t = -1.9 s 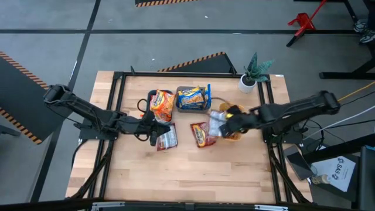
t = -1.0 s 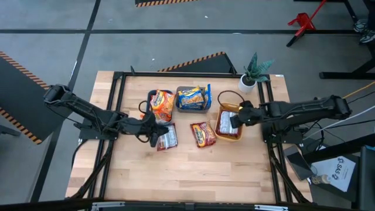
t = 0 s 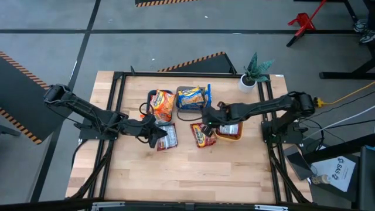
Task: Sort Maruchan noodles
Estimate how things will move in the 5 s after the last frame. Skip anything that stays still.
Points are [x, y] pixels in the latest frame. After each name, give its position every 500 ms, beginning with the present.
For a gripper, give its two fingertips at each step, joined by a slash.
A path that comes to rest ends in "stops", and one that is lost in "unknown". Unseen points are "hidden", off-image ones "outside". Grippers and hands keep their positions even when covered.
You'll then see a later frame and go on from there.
red ramen packet with white label: [166, 137] [166, 137] [166, 137] [166, 137] [166, 137] [167, 140] [167, 149] [170, 156] [172, 163] [175, 169] [173, 168]
red and yellow Maruchan packet: [203, 134] [203, 134] [203, 134] [202, 144] [199, 154] stops
robot's left gripper: [167, 133]/[168, 134] [166, 131]/[167, 133] [166, 131]/[167, 133] [163, 140]/[163, 142] [164, 141]/[165, 143] [164, 142]/[166, 143] [163, 154]/[165, 155] [165, 161]/[166, 163] [172, 168]/[174, 169] [171, 173]/[172, 174] [168, 176]/[168, 176]
robot's right gripper: [207, 119]/[208, 119] [207, 121]/[207, 121] [205, 126]/[205, 126] [198, 145]/[198, 145] [190, 147]/[190, 147] [195, 148]/[195, 148] [198, 163]/[201, 160] [184, 152]/[191, 146] [180, 153]/[186, 146] [182, 152]/[184, 144] [179, 154]/[181, 145]

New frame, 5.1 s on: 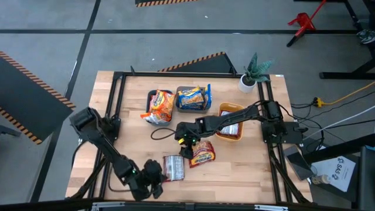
robot's right gripper: [180, 154]/[181, 146] [187, 153]/[188, 144] [199, 152]/[199, 142] [179, 164]/[177, 155] [176, 157]/[175, 148] [176, 161]/[174, 153] [178, 164]/[176, 157] [178, 162]/[177, 154] [179, 165]/[178, 157] [182, 162]/[181, 154] [196, 157]/[196, 148]

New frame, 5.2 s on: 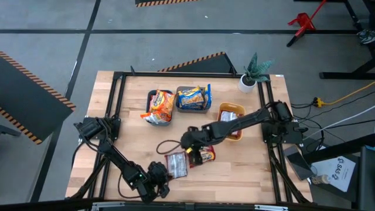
red ramen packet with white label: [176, 165] [176, 165] [176, 165] [177, 166] [177, 164] [194, 138] [220, 103] [229, 100] [231, 98] [236, 106] [234, 108]
robot's left gripper: [169, 176]/[169, 176] [170, 176]/[170, 176] [170, 176]/[170, 176] [170, 176]/[170, 176] [172, 176]/[172, 176] [169, 173]/[169, 175] [168, 165]/[169, 167] [169, 163]/[169, 166] [168, 161]/[169, 164] [172, 156]/[173, 158] [172, 155]/[173, 157]
robot's right gripper: [187, 155]/[187, 147] [180, 152]/[178, 140] [179, 158]/[177, 147] [183, 172]/[180, 161] [177, 167]/[177, 163] [183, 141]/[183, 137] [222, 101]/[224, 97] [230, 102]/[232, 98] [233, 101]/[235, 97] [238, 107]/[239, 103] [235, 107]/[236, 103]

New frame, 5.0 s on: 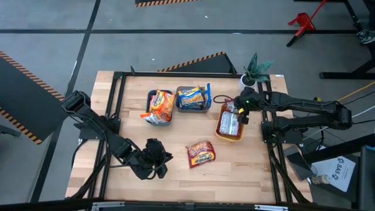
red and yellow Maruchan packet: [201, 154] [201, 154] [201, 154] [201, 154] [201, 154] [200, 155] [199, 157] [198, 158] [197, 159] [194, 161] [201, 153]
robot's left gripper: [172, 155]/[173, 157] [172, 155]/[173, 157] [172, 155]/[173, 157] [172, 156]/[173, 158] [185, 153]/[186, 155] [194, 161]/[195, 161] [190, 164]/[190, 164] [187, 165]/[187, 165] [187, 166]/[187, 166] [186, 166]/[186, 166] [185, 168]/[185, 168]
robot's right gripper: [235, 107]/[236, 103] [234, 113]/[235, 107] [231, 111]/[233, 101] [214, 97]/[217, 87] [213, 135]/[217, 128] [218, 144]/[224, 140] [208, 153]/[215, 150] [205, 159]/[211, 153] [201, 158]/[208, 149] [194, 165]/[197, 158] [197, 166]/[198, 163]

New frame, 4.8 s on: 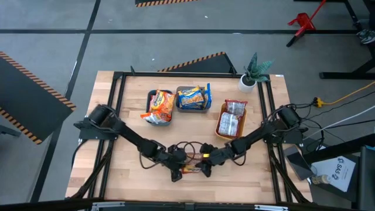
red and yellow Maruchan packet: [192, 164] [214, 137] [233, 118] [233, 122] [232, 124] [231, 122] stops
robot's left gripper: [186, 168]/[186, 168] [184, 156]/[184, 156] [181, 152]/[181, 152] [180, 152]/[180, 152] [180, 151]/[180, 151] [180, 151]/[180, 151] [179, 150]/[179, 150] [163, 131]/[163, 131] [130, 110]/[129, 111] [129, 119]/[129, 119] [140, 136]/[140, 136]
robot's right gripper: [195, 166]/[196, 164] [213, 144]/[214, 142] [236, 123]/[237, 120] [240, 129]/[239, 126] [238, 128]/[237, 125] [238, 124]/[236, 116] [228, 112]/[227, 102] [236, 95]/[237, 88] [277, 91]/[277, 85] [253, 104]/[251, 99] [242, 110]/[240, 105]

